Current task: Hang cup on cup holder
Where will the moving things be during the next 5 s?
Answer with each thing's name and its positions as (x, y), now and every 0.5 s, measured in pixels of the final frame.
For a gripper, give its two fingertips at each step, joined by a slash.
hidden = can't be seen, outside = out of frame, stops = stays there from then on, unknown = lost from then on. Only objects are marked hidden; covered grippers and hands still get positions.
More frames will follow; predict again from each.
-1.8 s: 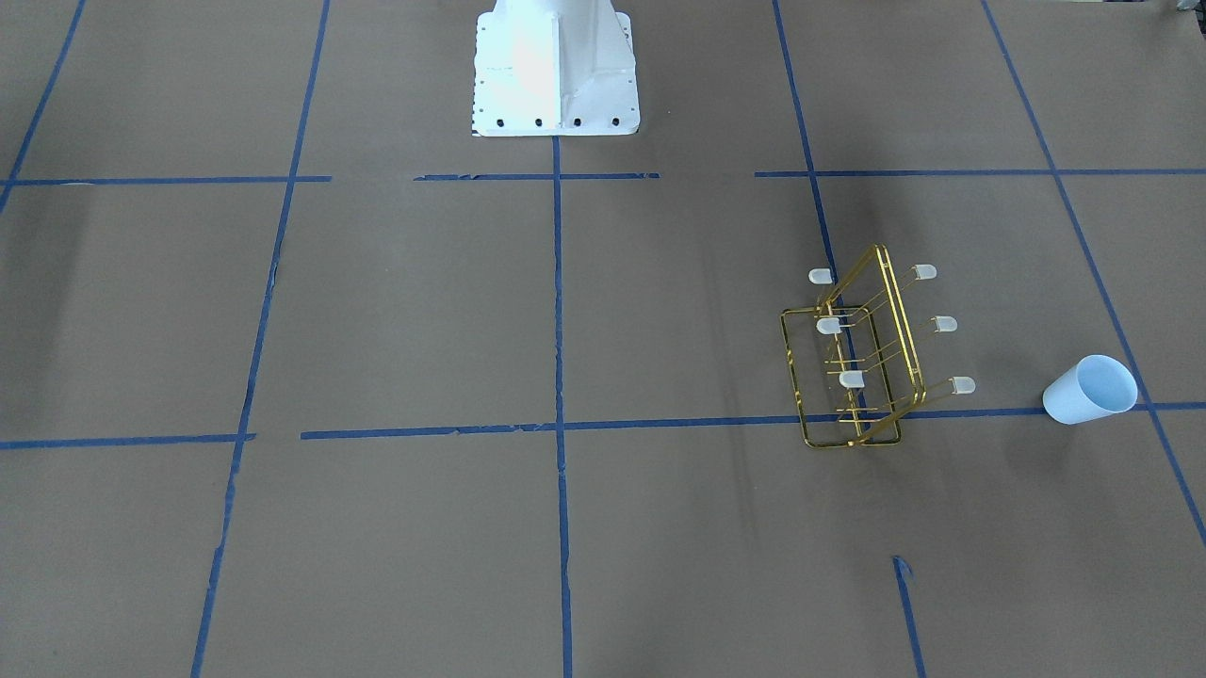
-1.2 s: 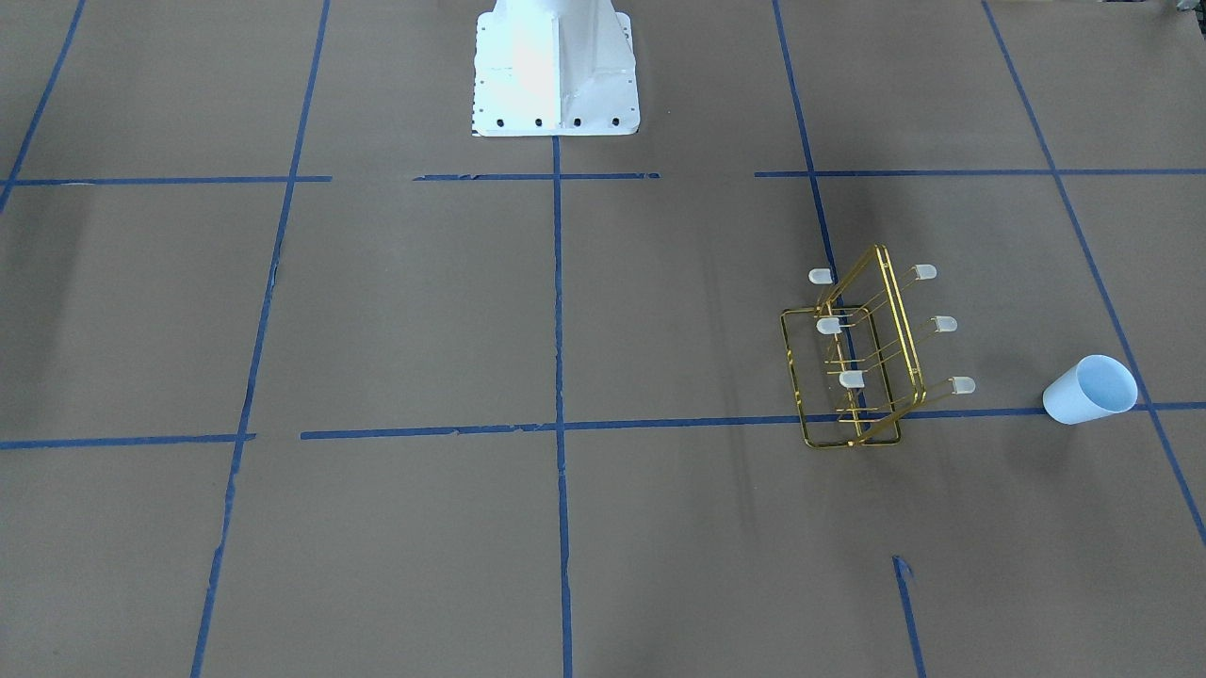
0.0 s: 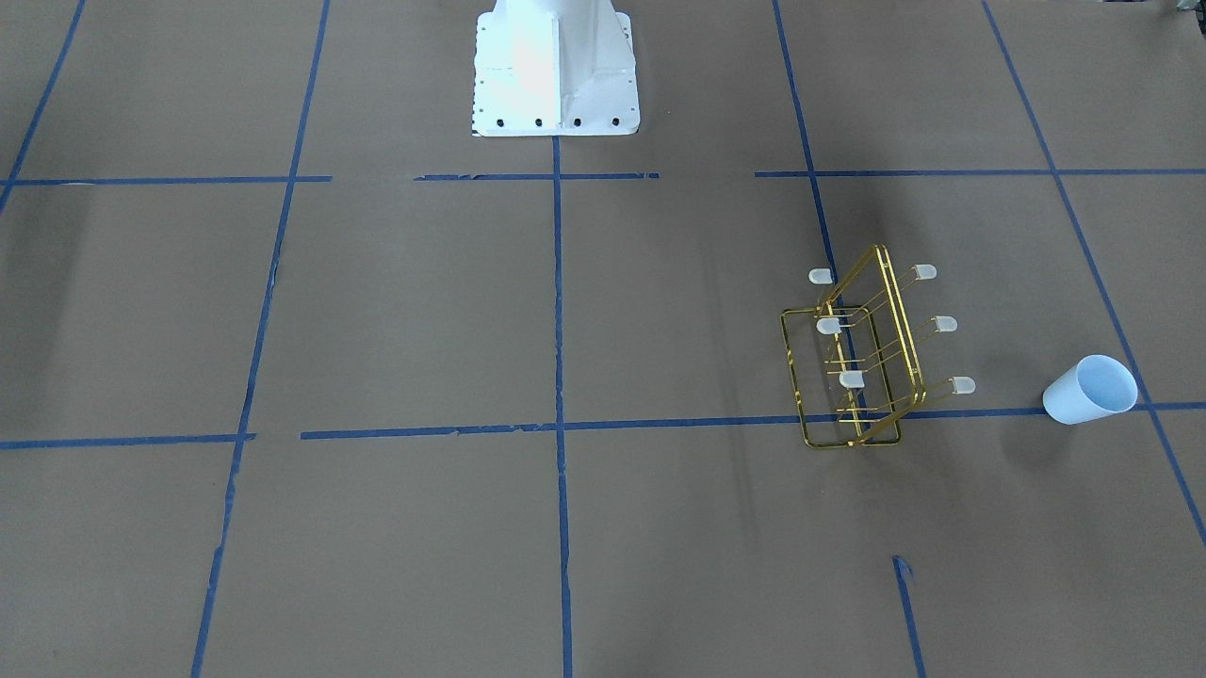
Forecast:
robot's left gripper: outside outside outside outside/(1192, 351) (1168, 341)/(1095, 324) (1144, 315)/(1078, 302) (1177, 329)/(1108, 325) (1150, 359)/(1082, 355) (1137, 370)/(1070, 366) (1122, 392)/(1056, 389) (1126, 404)/(1059, 403)

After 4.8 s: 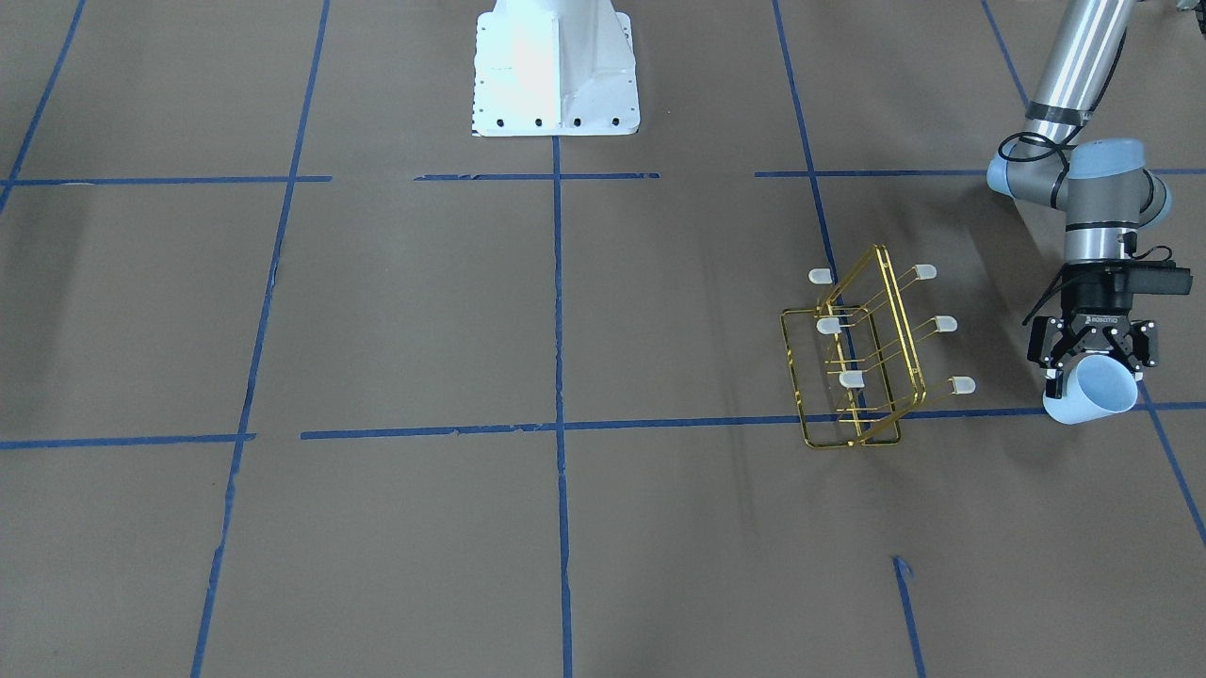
light blue cup: (1089, 390) (1093, 393) (1098, 393) (1112, 358) (1127, 324) (1115, 293) (1087, 264) (1053, 238) (1011, 219) (996, 223) (981, 227)
robot's left gripper: (1122, 402)/(1055, 400) (1129, 407)/(1062, 406) (1124, 415)/(1067, 414) (1136, 417)/(1080, 410) (1158, 358)/(1085, 351) (1161, 302)/(1091, 312) (1102, 260)/(1072, 291) (1033, 241)/(1039, 270) (991, 223)/(1014, 245) (967, 226)/(999, 241) (950, 236)/(984, 249)

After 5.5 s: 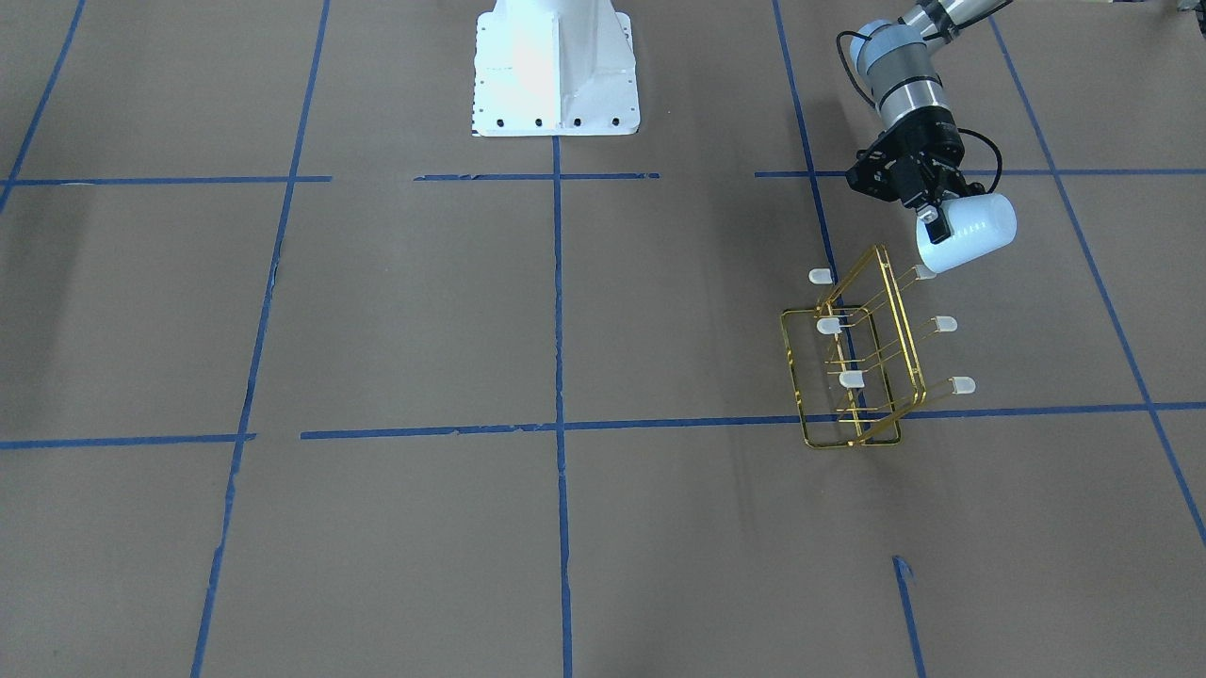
light blue cup: (967, 232) (963, 238) (958, 244) (939, 258) (921, 271) (909, 282) stops
robot's left gripper: (943, 244)/(978, 255) (942, 248)/(978, 259) (934, 255)/(970, 265) (920, 262)/(957, 272) (913, 267)/(950, 276) (897, 263)/(950, 275) (917, 262)/(969, 275) (985, 250)/(1033, 273) (1149, 239)/(1142, 284) outside/(1173, 301) outside/(1195, 324)

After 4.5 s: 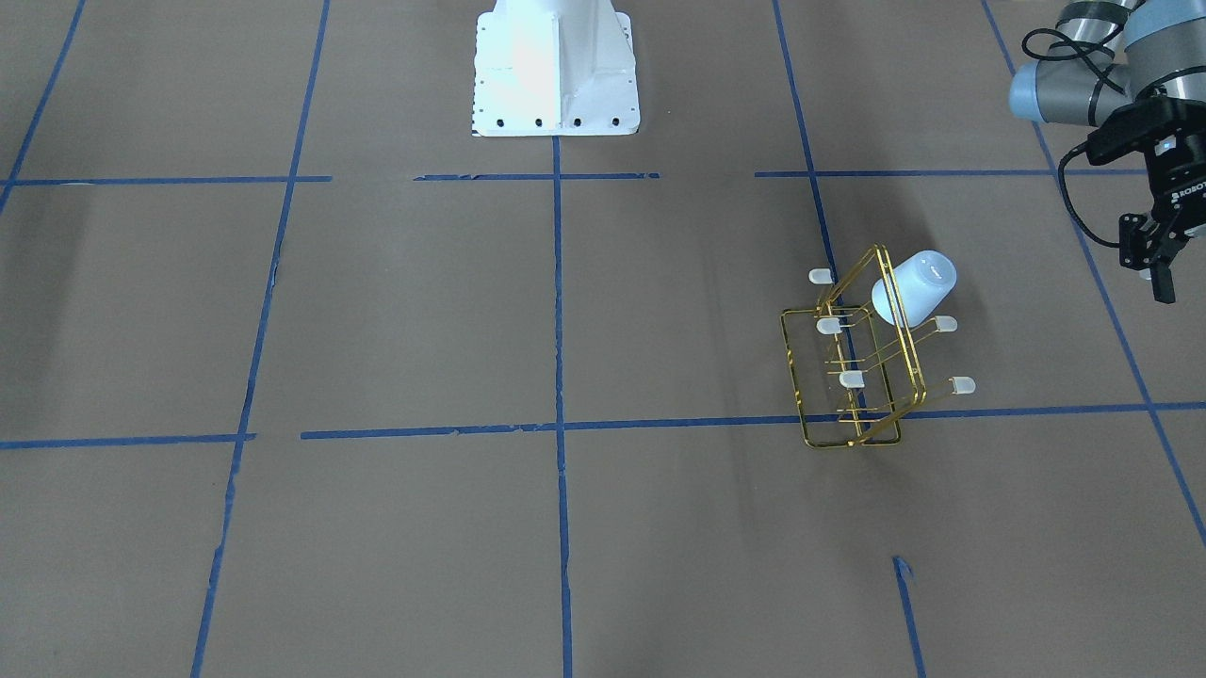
robot's left gripper: outside/(1171, 303) outside/(1201, 325) outside outside outside outside outside outside outside outside outside

